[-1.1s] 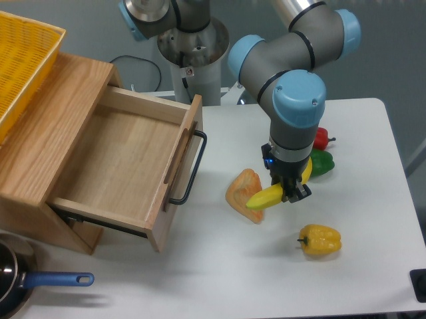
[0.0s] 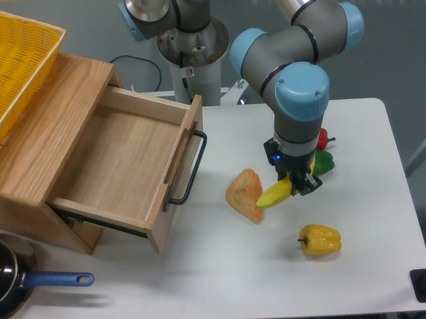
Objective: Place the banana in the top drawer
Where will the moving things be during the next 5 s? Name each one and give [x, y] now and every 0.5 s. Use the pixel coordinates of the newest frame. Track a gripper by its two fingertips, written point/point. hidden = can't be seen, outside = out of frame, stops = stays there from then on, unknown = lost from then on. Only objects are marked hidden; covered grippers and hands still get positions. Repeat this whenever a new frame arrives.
yellow banana: [291, 181] [276, 168] [257, 151] [232, 135] [202, 121] [169, 117] [153, 122] [144, 128] [138, 137] [132, 145] [133, 147]
gripper: [294, 192]/[283, 181] [286, 179]/[273, 170] [270, 160]/[255, 151] [245, 149]/[230, 141] [217, 133]/[201, 125] [180, 131]/[163, 122] [164, 137]/[148, 128] [154, 141]/[139, 132] [144, 147]/[130, 138] [139, 155]/[124, 146] [137, 159]/[123, 150]

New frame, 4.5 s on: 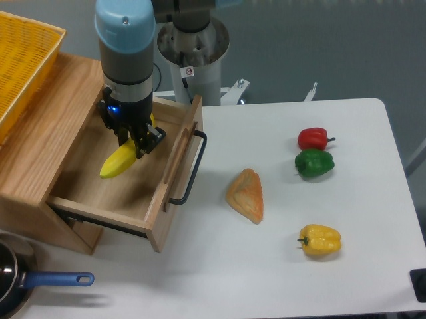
yellow banana: [132, 145] [133, 147] [134, 149] [134, 150] [133, 151] [132, 153] [131, 157] stops
gripper: [139, 155]/[124, 146] [137, 159]/[123, 150] [139, 160]/[125, 151] [140, 162]/[125, 152] [140, 162]/[124, 152] [139, 163]/[122, 152] [141, 164]/[119, 150] [145, 164]/[117, 145] [148, 159]/[121, 140] [162, 147]/[137, 126] [198, 133]/[174, 108]

